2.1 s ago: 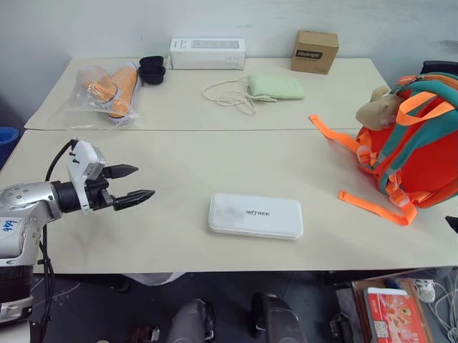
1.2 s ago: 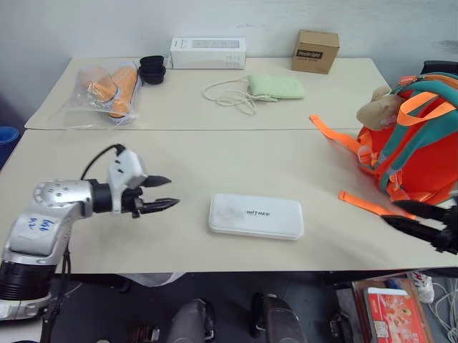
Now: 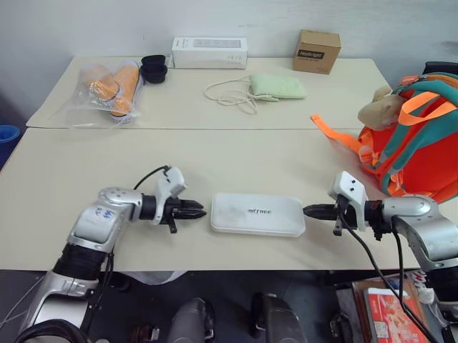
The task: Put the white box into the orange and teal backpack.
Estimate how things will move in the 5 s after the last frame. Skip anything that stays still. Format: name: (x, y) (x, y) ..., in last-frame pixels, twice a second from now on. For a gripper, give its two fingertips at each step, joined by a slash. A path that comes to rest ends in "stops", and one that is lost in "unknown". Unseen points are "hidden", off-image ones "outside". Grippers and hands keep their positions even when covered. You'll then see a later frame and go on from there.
white flat box: (258, 214) (259, 214) (259, 211) (260, 211) (252, 179) (240, 145) (234, 129) (225, 109) (221, 114) (216, 118) (220, 123)
orange and teal backpack: (421, 141) (421, 141) (421, 141) (421, 141) (421, 141) (421, 141) (418, 138) (413, 135) (380, 144) (346, 153) (335, 157)
beige plush zipper charm: (379, 111) (379, 111) (379, 111) (379, 111) (379, 111) (379, 111) (378, 104) (374, 100) (333, 126) (291, 152) (277, 163)
left gripper: (204, 207)/(207, 213) (213, 213)/(210, 214) (240, 205)/(235, 209) (248, 216)/(243, 218) (236, 187)/(232, 192) (220, 159)/(217, 165) (217, 144)/(214, 151) (212, 125)/(209, 134) (206, 129)/(204, 132) (200, 133)/(200, 129) (203, 137)/(203, 130)
right gripper: (303, 210)/(306, 212) (305, 218)/(306, 220) (302, 214)/(304, 217) (303, 217)/(306, 219) (352, 197)/(366, 196) (412, 171)/(442, 165) (383, 141)/(407, 141) (358, 126)/(372, 132) (341, 155)/(352, 157) (323, 184)/(332, 182) (316, 196)/(323, 193)

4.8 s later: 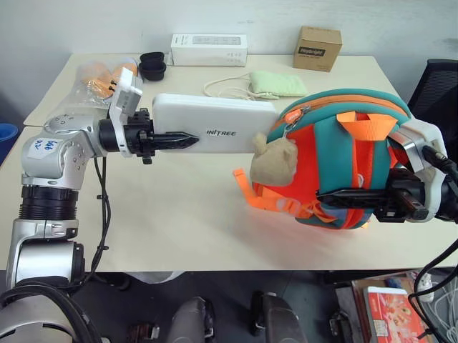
white flat box: (216, 124) (226, 122) (229, 114) (231, 131) (267, 133) (301, 139) hidden hidden hidden hidden hidden
beige plush zipper charm: (273, 161) (281, 165) (285, 166) (286, 180) (277, 169) (273, 161) (273, 177) (263, 168) (252, 156) (220, 139) (232, 183)
left gripper: (200, 139)/(200, 132) (208, 135)/(209, 127) (210, 125)/(212, 116) (211, 141)/(213, 133) (246, 142)/(247, 133) (280, 146)/(281, 138) (298, 167)/(299, 157) (233, 174)/(237, 137) (253, 166)/(250, 141) (233, 149)/(228, 131) (239, 193)/(238, 180)
right gripper: (316, 197)/(323, 193) (314, 196)/(321, 193) (311, 195)/(318, 192) (311, 198)/(318, 194) (306, 197)/(313, 194) (302, 196)/(309, 193) (295, 200)/(302, 197) (293, 203)/(301, 200) (292, 201)/(300, 199) (298, 204)/(305, 202) (306, 200)/(313, 199)

